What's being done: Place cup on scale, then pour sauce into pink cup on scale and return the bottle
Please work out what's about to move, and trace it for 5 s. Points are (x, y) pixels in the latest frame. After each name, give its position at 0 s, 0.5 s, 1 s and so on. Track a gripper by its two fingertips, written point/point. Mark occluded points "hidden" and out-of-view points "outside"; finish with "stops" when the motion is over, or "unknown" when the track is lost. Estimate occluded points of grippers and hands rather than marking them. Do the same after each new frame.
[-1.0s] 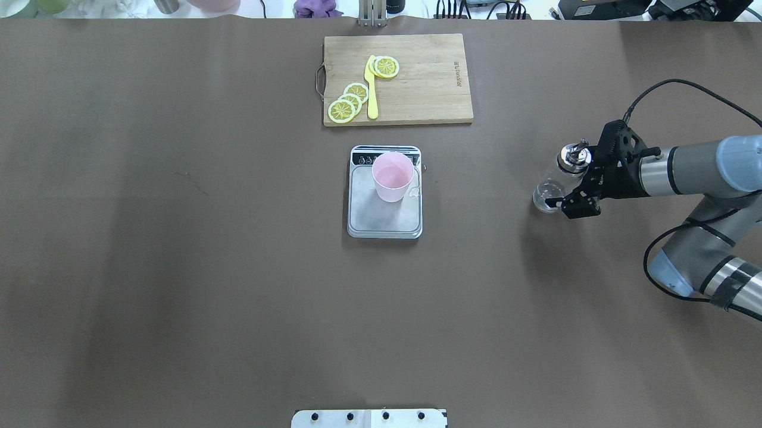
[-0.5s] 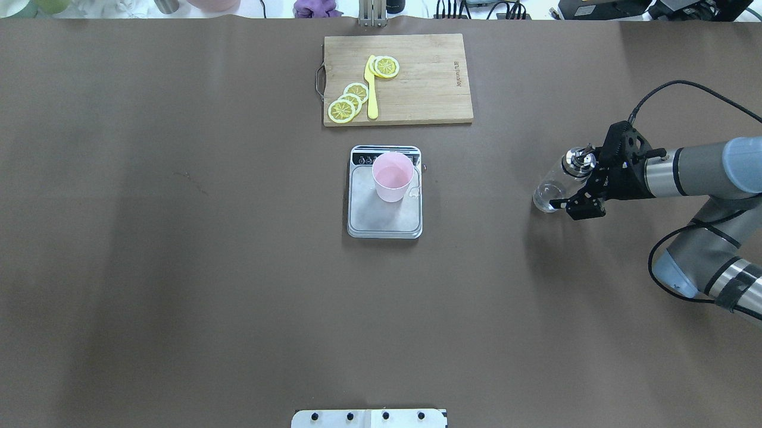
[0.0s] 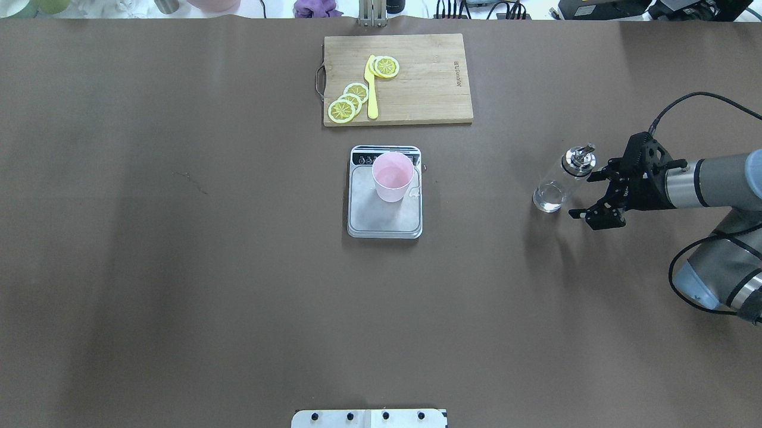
black robot gripper: (569, 213)/(587, 178) (602, 206)/(617, 172) (656, 191)/(679, 163) (732, 170)/(759, 145) outside outside outside outside outside outside outside

